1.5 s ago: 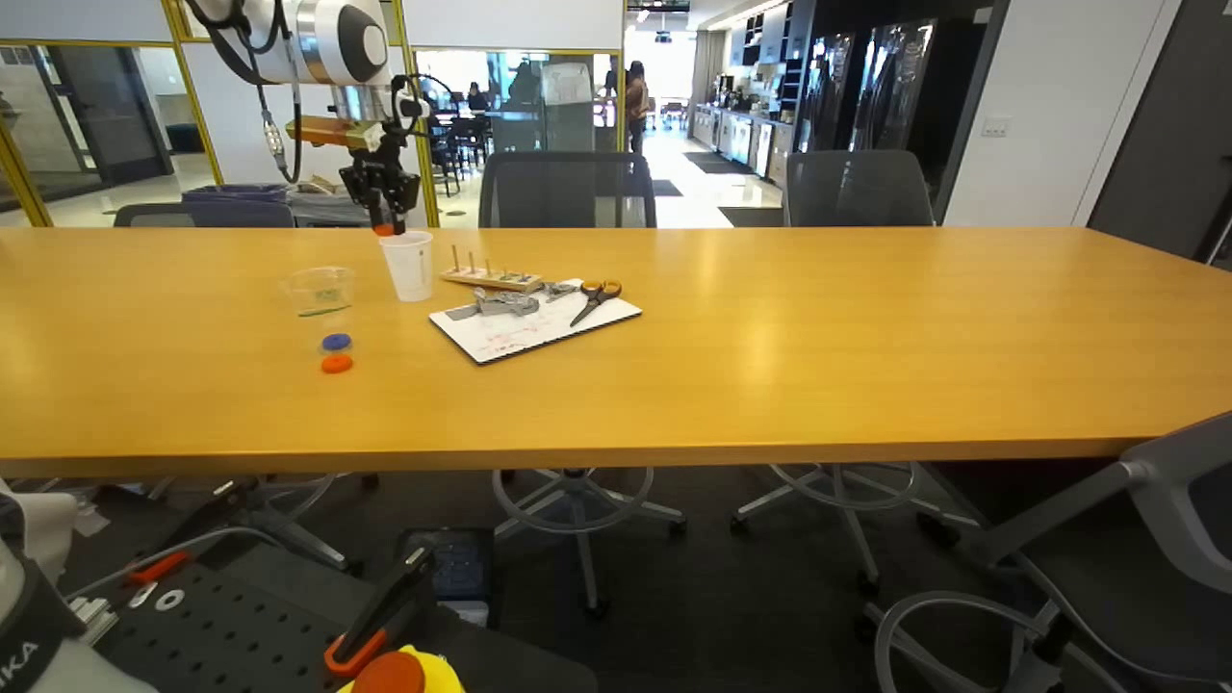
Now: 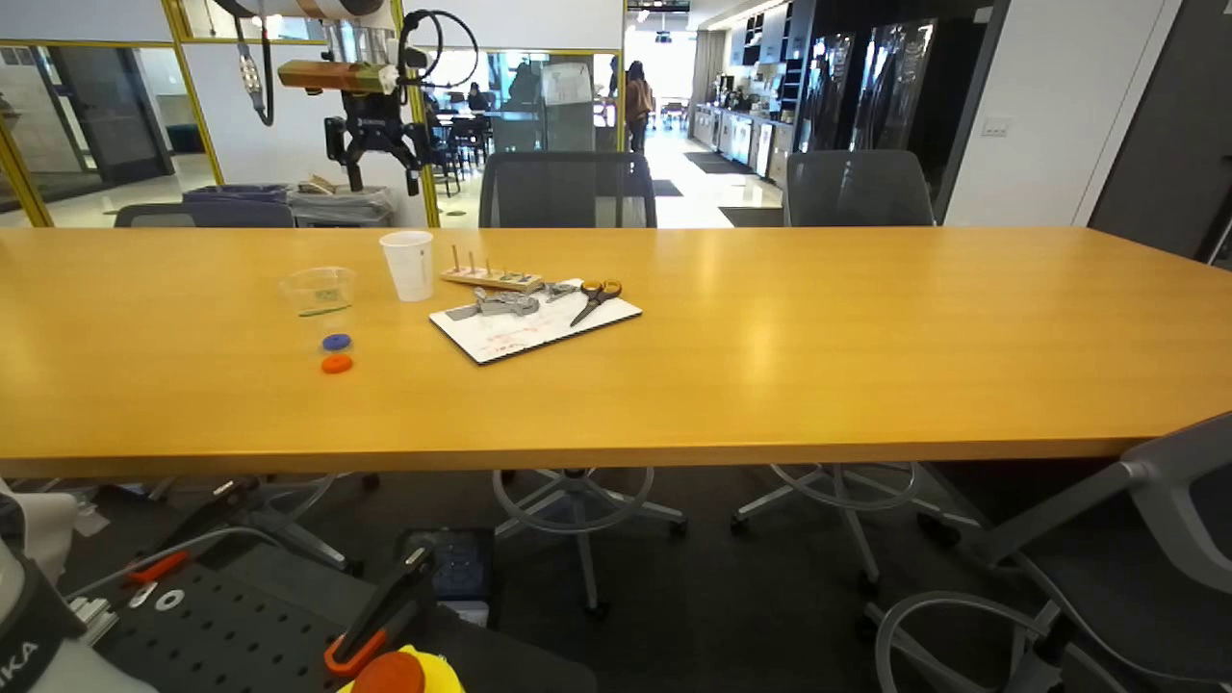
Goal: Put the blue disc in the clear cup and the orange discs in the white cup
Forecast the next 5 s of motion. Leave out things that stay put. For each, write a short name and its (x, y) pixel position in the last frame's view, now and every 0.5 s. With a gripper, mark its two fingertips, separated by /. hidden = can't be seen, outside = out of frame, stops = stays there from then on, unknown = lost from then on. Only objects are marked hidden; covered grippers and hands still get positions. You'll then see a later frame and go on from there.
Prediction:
orange disc: (337, 364) (337, 364) (337, 364) (337, 364) (337, 364) (337, 364) (337, 364) (337, 364) (337, 364) (339, 366) (364, 349)
gripper: (414, 194)/(361, 191) (422, 210)/(355, 210) (412, 281)/(340, 284) (380, 322)/(304, 330) (367, 326)/(296, 347) (366, 337)/(296, 361) (369, 346)/(301, 367) (370, 355)/(304, 375) (362, 360)/(307, 375) (354, 362)/(324, 370) (377, 353)/(347, 359)

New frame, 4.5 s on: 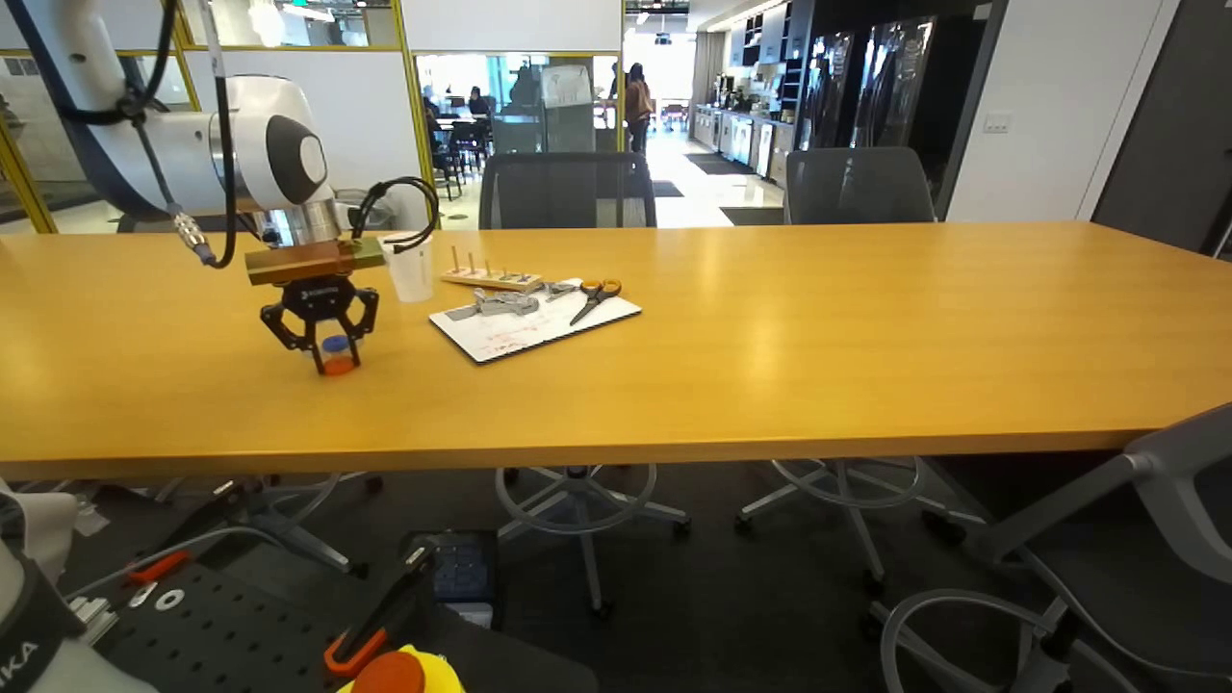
orange disc: (339, 366) (366, 348) (373, 293) (378, 235) (387, 225) (398, 229) hidden hidden hidden hidden hidden
gripper: (354, 362)/(324, 370) (381, 349)/(351, 355) (416, 257)/(388, 262) (395, 221)/(369, 225) (403, 225)/(379, 227) (413, 228)/(390, 230) (431, 231)/(382, 234) (425, 194)/(369, 198) (388, 168)/(322, 171) (362, 126)/(293, 134) (354, 117)/(285, 122)

